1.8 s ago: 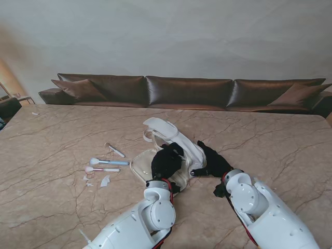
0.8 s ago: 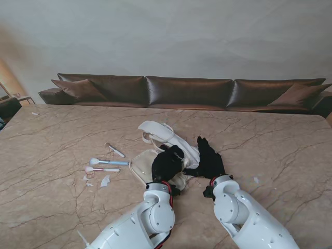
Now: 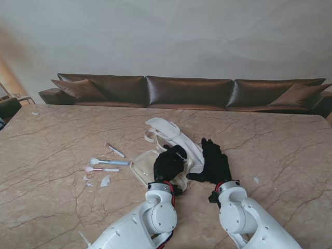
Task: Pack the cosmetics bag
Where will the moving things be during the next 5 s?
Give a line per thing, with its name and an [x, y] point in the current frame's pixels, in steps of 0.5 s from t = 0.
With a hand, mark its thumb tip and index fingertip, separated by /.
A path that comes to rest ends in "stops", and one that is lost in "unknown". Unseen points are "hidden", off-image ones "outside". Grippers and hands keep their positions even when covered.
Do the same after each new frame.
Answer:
left hand: [184, 162]/[186, 157] [185, 162]/[187, 158] [183, 160]/[185, 155] [178, 157]/[180, 152] [178, 158]/[180, 153] [178, 157]/[180, 153] [173, 154]/[175, 150] [166, 153]/[168, 149] [155, 150]/[156, 145] [146, 145]/[147, 140] [141, 141]/[143, 136]
right hand: [187, 176]/[203, 139] [185, 170]/[200, 136] [188, 163]/[193, 142] [188, 162]/[191, 146] [186, 163]/[190, 147] [185, 164]/[189, 149] [185, 164]/[190, 149] [187, 163]/[191, 149] [190, 163]/[194, 149] [193, 163]/[197, 149] [193, 163]/[197, 148]

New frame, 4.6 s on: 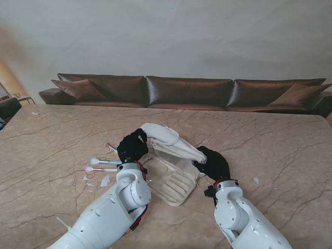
left hand: [145, 144]/[146, 139] [141, 140]/[142, 135] [140, 144]/[142, 139] [147, 154]/[148, 149] [153, 159]/[154, 154] [150, 159]/[150, 153] [144, 159]/[144, 153] [137, 160]/[137, 153] [131, 160]/[130, 154] [126, 162]/[125, 156] [121, 163]/[119, 157]
right hand: [193, 163]/[197, 149] [193, 163]/[197, 148] [194, 163]/[198, 148] [194, 162]/[197, 148] [193, 161]/[197, 147] [194, 161]/[197, 147] [192, 163]/[197, 145] [188, 166]/[197, 141] [184, 169]/[197, 138] [172, 164]/[181, 130] [167, 159]/[171, 127]

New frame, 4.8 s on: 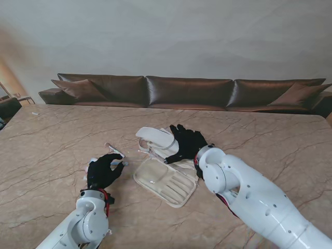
left hand: [124, 163]/[122, 157] [116, 163]/[115, 157] [108, 162]/[109, 156] [104, 162]/[107, 155] [106, 163]/[109, 157] [106, 162]/[109, 156] [107, 162]/[110, 156] [108, 161]/[110, 156] [107, 161]/[109, 157] [104, 162]/[106, 157] [101, 161]/[104, 157]
right hand: [165, 161]/[171, 126] [170, 154]/[170, 129] [175, 148]/[170, 130] [176, 145]/[172, 127] [176, 145]/[172, 128] [176, 146]/[172, 128] [176, 146]/[172, 129] [176, 147]/[171, 129] [175, 147]/[171, 129] stops

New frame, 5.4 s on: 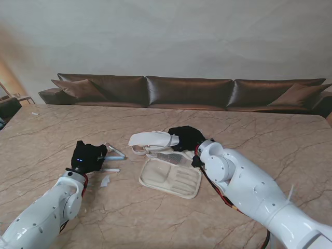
blue makeup brush: [105, 158] [107, 156] [107, 156] [107, 156] [107, 156] [109, 157] [119, 161] [136, 168] [149, 169] [153, 169] [158, 171]
left hand: [102, 160]/[104, 155] [104, 158]/[106, 154] [104, 158]/[106, 154] [104, 158]/[106, 154] [104, 158]/[107, 154] [106, 159]/[109, 154] [115, 163]/[118, 158] [132, 169]/[135, 164] [145, 170]/[148, 165] [149, 170]/[153, 165] [155, 172]/[159, 167]

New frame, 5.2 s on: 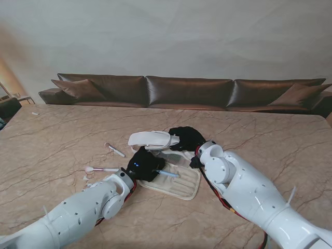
blue makeup brush: [160, 172] [153, 172] [155, 172] [159, 173] [167, 175] [170, 177] stops
left hand: [157, 173]/[161, 168] [149, 173]/[153, 168] [152, 173]/[156, 168] [155, 174]/[160, 169] [163, 176]/[168, 171] [167, 179]/[172, 173] [169, 182]/[175, 174] [139, 166]/[145, 158] [108, 149]/[115, 142] [102, 146]/[109, 138] [107, 149]/[113, 142]

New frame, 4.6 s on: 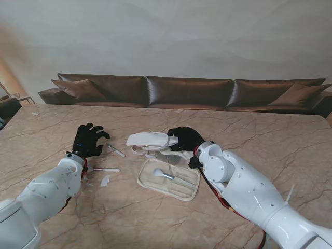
left hand: [102, 146]/[109, 137] [108, 149]/[114, 143] [108, 151]/[113, 146] [108, 151]/[112, 147] [108, 151]/[112, 148] [108, 151]/[112, 148] [108, 152]/[112, 149] [109, 152]/[112, 147] [109, 152]/[111, 146] [108, 152]/[110, 148] [105, 152]/[108, 148]

